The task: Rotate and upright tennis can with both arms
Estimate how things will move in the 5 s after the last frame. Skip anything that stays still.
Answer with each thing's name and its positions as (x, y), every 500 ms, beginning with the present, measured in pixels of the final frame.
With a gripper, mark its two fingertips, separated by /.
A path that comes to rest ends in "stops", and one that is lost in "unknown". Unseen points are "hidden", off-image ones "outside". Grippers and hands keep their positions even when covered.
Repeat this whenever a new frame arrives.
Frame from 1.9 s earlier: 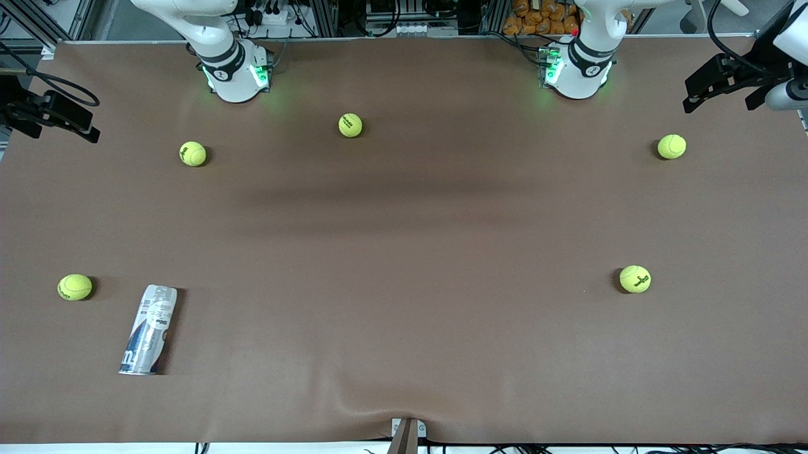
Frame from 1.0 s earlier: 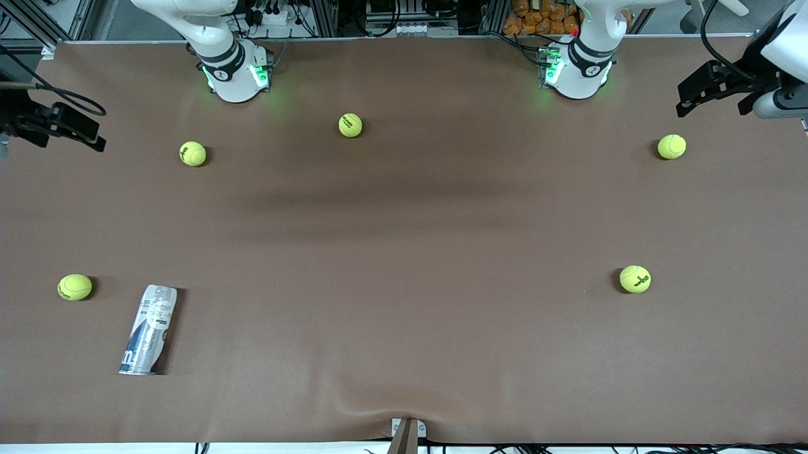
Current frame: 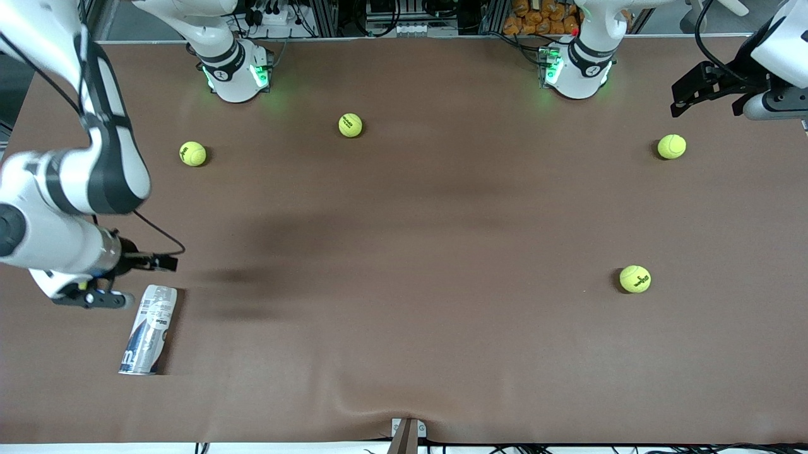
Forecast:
white and blue tennis can: (148, 329) (148, 329) (148, 329) (148, 330) (148, 331) (153, 331) (241, 302) (328, 273) (399, 247) (410, 230) (408, 233)
robot's left gripper: (675, 113)/(731, 111) (673, 113)/(730, 111) (672, 114)/(729, 112) (672, 116)/(728, 114) (672, 117)/(729, 115) (673, 117)/(729, 115) (673, 117)/(729, 115) (672, 118)/(728, 116) (670, 120)/(726, 118) (667, 128)/(722, 126) (658, 141)/(710, 139)
robot's right gripper: (131, 266)/(172, 268) (138, 297)/(176, 298) (129, 308)/(166, 308) (136, 309)/(169, 312) (138, 317)/(170, 320) (142, 323)/(168, 321) (196, 326)/(222, 311) (303, 304)/(317, 278) (397, 256)/(399, 231) (400, 247)/(400, 221) (396, 248)/(396, 221)

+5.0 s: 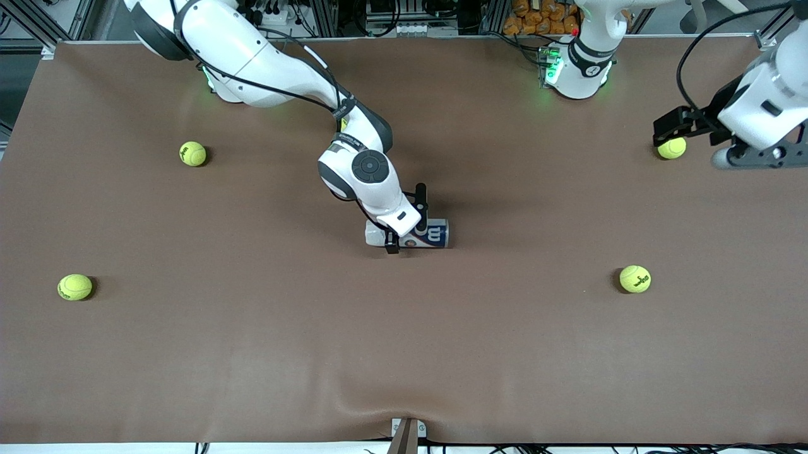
white and blue tennis can: (408, 233) (408, 232) (408, 231) (409, 206) (409, 186) (410, 179) (410, 182) (410, 186) (409, 197) (408, 217) (407, 229)
robot's left gripper: (657, 141)/(710, 140) (624, 170)/(670, 171) (548, 198)/(582, 200) (491, 219)/(515, 213) (478, 207)/(497, 201) (479, 197)/(491, 189) (467, 188)/(475, 182) (449, 191)/(457, 186) (445, 194)/(453, 188) (436, 204)/(441, 199) (440, 217)/(445, 211)
robot's right gripper: (396, 248)/(396, 221) (395, 250)/(395, 220) (398, 243)/(398, 212) (397, 236)/(401, 205) (383, 247)/(389, 215) (342, 275)/(355, 243) (291, 296)/(312, 264) (213, 290)/(249, 265) (88, 232)/(133, 218) (49, 158)/(99, 152) (24, 133)/(75, 133)

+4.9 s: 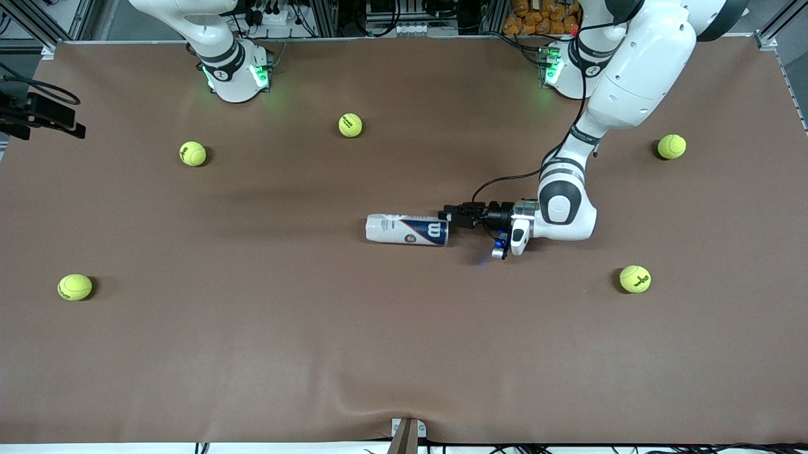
white and blue tennis can: (407, 230) (407, 228) (407, 225) (401, 212) (400, 212) (400, 213) (399, 225) (400, 232) (400, 220) (390, 203) (383, 195)
robot's left gripper: (438, 215)/(443, 209) (447, 227)/(451, 221) (443, 239)/(448, 232) (436, 235)/(441, 228) (423, 223)/(429, 216) (410, 216)/(412, 215) (417, 239)/(417, 239) (415, 252)/(416, 251) (404, 225)/(405, 225) (375, 193)/(375, 193) (365, 185)/(366, 185)
robot's right gripper: (31, 134)/(82, 133) (5, 137)/(58, 138) outside/(47, 143) outside/(49, 147) stops

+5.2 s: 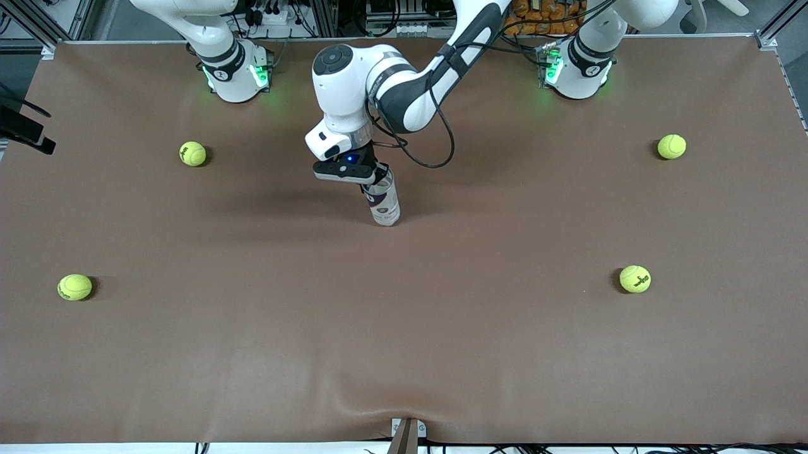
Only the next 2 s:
robot's left gripper: (364, 189)/(364, 189) (349, 193)/(370, 195) (382, 169)/(431, 170) (581, 142)/(644, 143) (694, 143)/(756, 142)

